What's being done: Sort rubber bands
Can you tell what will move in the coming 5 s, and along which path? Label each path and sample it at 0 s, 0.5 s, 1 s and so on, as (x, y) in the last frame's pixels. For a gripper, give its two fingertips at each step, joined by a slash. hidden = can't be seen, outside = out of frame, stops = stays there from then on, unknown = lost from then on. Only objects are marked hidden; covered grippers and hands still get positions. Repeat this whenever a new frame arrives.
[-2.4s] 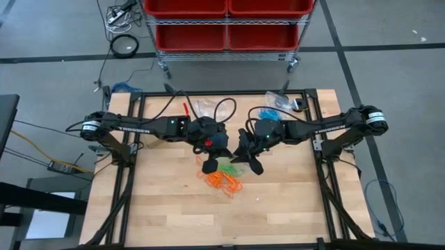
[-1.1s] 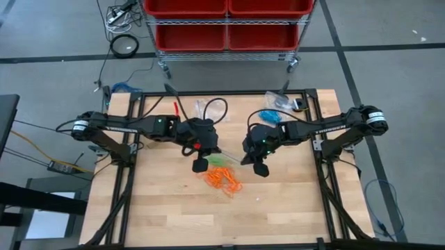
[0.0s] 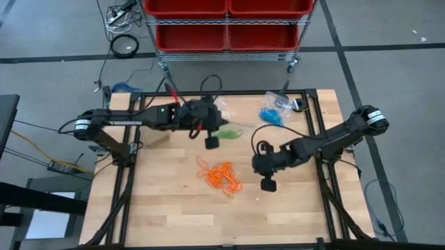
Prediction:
clear bag of green rubber bands: (232, 131) (243, 122) (255, 114) (255, 115) (254, 116) (254, 117) (254, 117) (254, 117) (254, 117) (254, 117) hidden
robot's left gripper: (228, 123)/(228, 123) (247, 111)/(247, 111) (254, 100)/(254, 102) (250, 83)/(254, 91) (243, 109)/(244, 117) (245, 161)/(243, 169) (241, 167)/(239, 175) (239, 160)/(238, 168) (208, 142)/(210, 150) (198, 141)/(201, 147) (198, 140)/(201, 146)
robot's right gripper: (255, 172)/(255, 172) (260, 176)/(260, 176) (262, 180)/(262, 180) (261, 180)/(261, 180) (261, 177)/(261, 177) (268, 175)/(268, 175) (264, 169)/(264, 169) (260, 165)/(260, 165) (250, 164)/(250, 164) (240, 150)/(241, 148) (232, 131)/(234, 126)

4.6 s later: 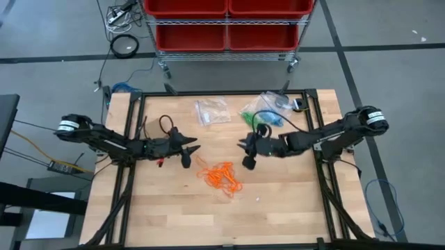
empty clear zip bag: (213, 111) (213, 111) (213, 111) (213, 111) (212, 112) (216, 120) (220, 127) (223, 134) (222, 135) stops
robot's left gripper: (198, 140)/(201, 147) (198, 140)/(201, 146) (198, 141)/(201, 147) (199, 142)/(201, 149) (199, 142)/(202, 149) (200, 142)/(202, 149) (194, 136)/(198, 143) (196, 133)/(199, 140) (207, 132)/(207, 140) (213, 130)/(212, 138) (213, 131)/(211, 138)
robot's right gripper: (238, 145)/(239, 142) (229, 130)/(231, 126) (214, 125)/(215, 120) (213, 116)/(215, 112) (216, 119)/(219, 115) (223, 120)/(224, 119) (231, 128)/(231, 128) (240, 136)/(240, 136) (232, 141)/(232, 141) (234, 148)/(234, 148) (234, 151)/(234, 151)

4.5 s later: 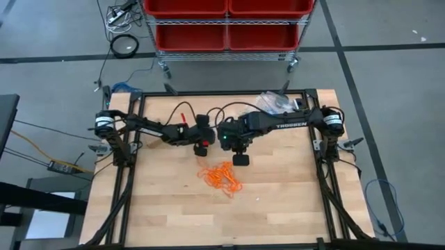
empty clear zip bag: (221, 137) (221, 137) (222, 138) (224, 136) (226, 133) (226, 134) (226, 135) (226, 134) (227, 134) (227, 134) (225, 128)
robot's left gripper: (213, 130)/(212, 138) (213, 131)/(211, 138) (212, 128)/(211, 135) (216, 127)/(214, 133) (215, 128)/(213, 134) (216, 129)/(214, 135) (219, 127)/(217, 133) (221, 126)/(220, 132) (224, 127)/(223, 132) (220, 131)/(220, 131) (213, 133)/(213, 133)
robot's right gripper: (234, 148)/(234, 148) (234, 151)/(234, 151) (233, 153)/(233, 153) (232, 142)/(232, 142) (241, 133)/(241, 133) (239, 131)/(239, 131) (239, 135)/(239, 135) (239, 136)/(239, 136) (239, 138)/(239, 138) (238, 137)/(238, 137) (235, 133)/(235, 132)

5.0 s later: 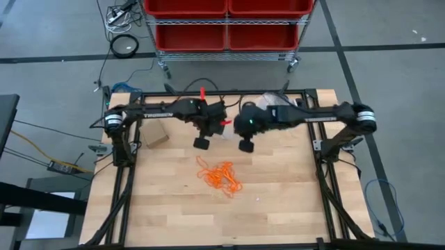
empty clear zip bag: (225, 128) (223, 134) (221, 139) (219, 143) (218, 143) (218, 144) (219, 145) (219, 146) (220, 147) (219, 148) (218, 159)
robot's left gripper: (213, 133)/(213, 133) (209, 138)/(209, 138) (207, 145)/(207, 145) (207, 145)/(207, 145) (205, 147)/(205, 148) (206, 153)/(206, 153) (208, 151)/(208, 151) (209, 149)/(209, 149) (217, 143)/(216, 146) (212, 139)/(211, 143) (214, 133)/(213, 137)
robot's right gripper: (235, 133)/(235, 132) (224, 160)/(223, 155) (218, 157)/(217, 153) (213, 157)/(212, 152) (213, 156)/(211, 149) (216, 153)/(214, 147) (219, 150)/(219, 149) (222, 151)/(222, 151) (224, 155)/(224, 155) (225, 155)/(225, 155) (230, 157)/(230, 157)

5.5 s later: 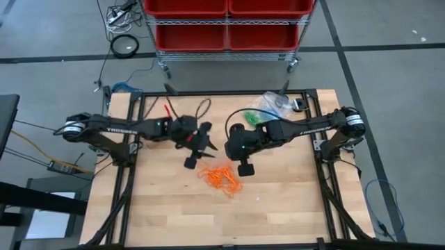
robot's left gripper: (217, 150)/(214, 157) (219, 152)/(215, 162) (219, 156)/(214, 166) (212, 160)/(207, 167) (217, 159)/(213, 165) (213, 163)/(211, 167) (211, 161)/(211, 161) (205, 155)/(205, 155) (199, 148)/(199, 148) (202, 149)/(202, 149) (203, 144)/(203, 144)
robot's right gripper: (229, 156)/(229, 156) (228, 154)/(228, 154) (226, 155)/(226, 155) (226, 155)/(226, 155) (223, 156)/(223, 156) (222, 156)/(222, 156) (227, 155)/(227, 155) (221, 150)/(221, 147) (214, 147)/(215, 141) (210, 150)/(212, 142) (211, 150)/(214, 140)

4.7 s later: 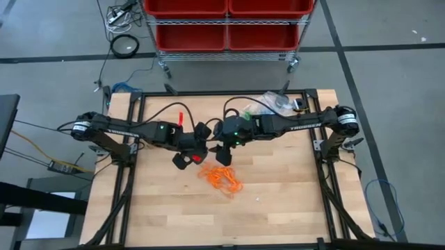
robot's left gripper: (203, 148)/(203, 148) (203, 144)/(203, 144) (208, 148)/(208, 148) (202, 159)/(202, 159) (205, 160)/(205, 160) (206, 154)/(206, 154) (200, 156)/(200, 156) (198, 157)/(198, 157) (198, 159)/(198, 159) stops
robot's right gripper: (209, 150)/(212, 141) (212, 151)/(215, 141) (216, 149)/(218, 142) (219, 138)/(219, 138) (213, 143)/(213, 143) (217, 136)/(217, 136) (216, 138)/(217, 135) (215, 150)/(215, 143) (213, 165)/(211, 159) (212, 164)/(210, 157) (216, 163)/(215, 158)

